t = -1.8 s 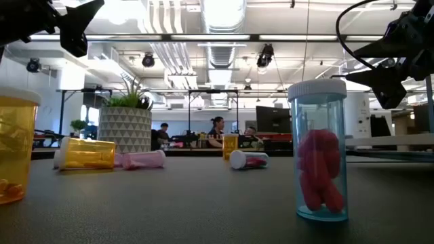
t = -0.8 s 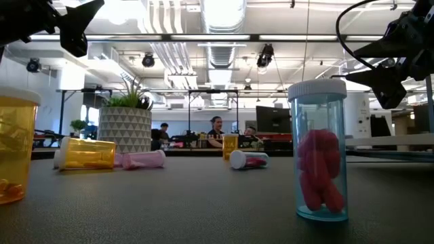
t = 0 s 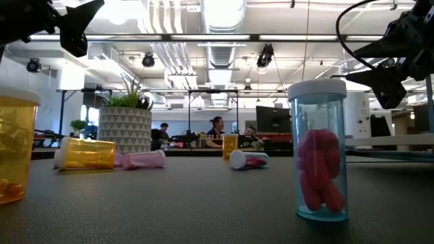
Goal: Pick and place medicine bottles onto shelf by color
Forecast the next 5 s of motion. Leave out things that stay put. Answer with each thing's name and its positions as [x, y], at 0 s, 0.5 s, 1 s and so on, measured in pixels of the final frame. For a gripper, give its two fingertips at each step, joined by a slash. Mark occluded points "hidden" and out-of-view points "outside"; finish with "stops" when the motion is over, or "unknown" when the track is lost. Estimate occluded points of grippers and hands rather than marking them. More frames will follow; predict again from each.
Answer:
right gripper: [353, 53]/[345, 77] [353, 53]/[345, 77] [353, 52]/[345, 76] [353, 26]/[346, 39] [353, 0]/[346, 3] [327, 24]/[332, 26] [310, 52]/[327, 57] [315, 76]/[335, 76] [320, 108]/[341, 106] [321, 124]/[343, 121] [321, 135]/[348, 133]

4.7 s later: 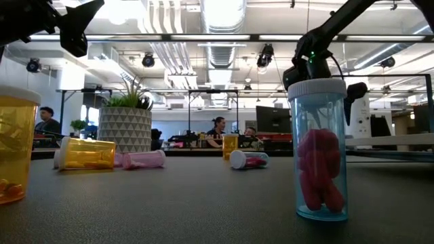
white medicine bottle: hidden hidden hidden hidden hidden [291, 63] [329, 41] [384, 56] [422, 80] [420, 98] [413, 109]
right gripper: [325, 127]/[349, 125] [319, 140]/[347, 138] [318, 142]/[340, 140] [318, 139]/[333, 139] [297, 107]/[310, 107] [285, 60]/[300, 61] [319, 39]/[342, 38] [370, 56]/[399, 54] [406, 80]/[433, 77] [406, 96]/[431, 94] [400, 106]/[423, 104]

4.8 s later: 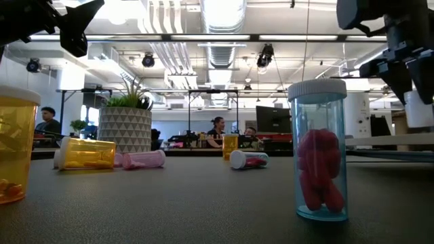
white medicine bottle: [418, 109] [406, 109] [393, 109] [370, 114] [370, 112] [376, 106] [373, 118] [370, 120] stops
right gripper: [406, 106]/[429, 104] [393, 107]/[416, 104] [380, 108]/[403, 104] [359, 112]/[381, 111] [357, 110]/[380, 108] [362, 106]/[386, 101] [358, 116]/[383, 113] [355, 115]/[387, 111] [352, 100]/[389, 93] [337, 94]/[377, 88] [334, 102]/[376, 96]

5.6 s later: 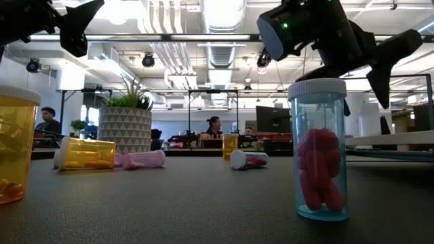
white medicine bottle: [370, 120] [381, 119] [394, 118] [412, 117] [429, 117] stops
right gripper: [348, 116]/[386, 108] [365, 119]/[395, 114] [381, 122]/[405, 117] [399, 121]/[421, 118] [418, 120]/[433, 117] [424, 122]/[433, 118] [410, 120]/[433, 115] [371, 110]/[408, 103] [315, 85]/[359, 78] [280, 74]/[326, 72] [259, 77]/[308, 80]

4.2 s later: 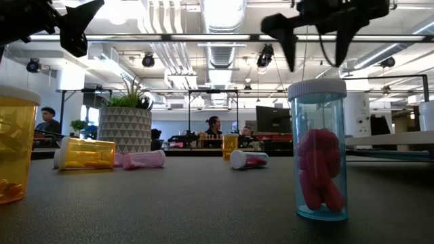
blue bottle with red pills: [319, 149] [319, 149] [319, 149] [319, 149] [319, 149] [319, 149] [319, 149] [319, 149] [322, 148] [328, 145] [341, 39]
right gripper: [292, 72]/[338, 67] [271, 75]/[319, 75] [250, 78]/[300, 83] [229, 81]/[281, 91] [241, 41]/[315, 64] [243, 62]/[352, 96] [264, 92]/[375, 109] [271, 112]/[383, 124] [287, 120]/[370, 128] [307, 122]/[357, 125] [327, 30]/[358, 31]

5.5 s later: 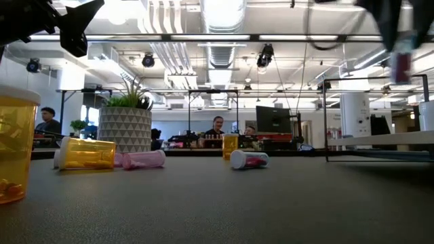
right gripper: [389, 52]/[416, 47] outside outside outside outside outside outside [382, 47]/[427, 43] [341, 30]/[383, 28] [293, 52]/[325, 51] [264, 70]/[288, 72]

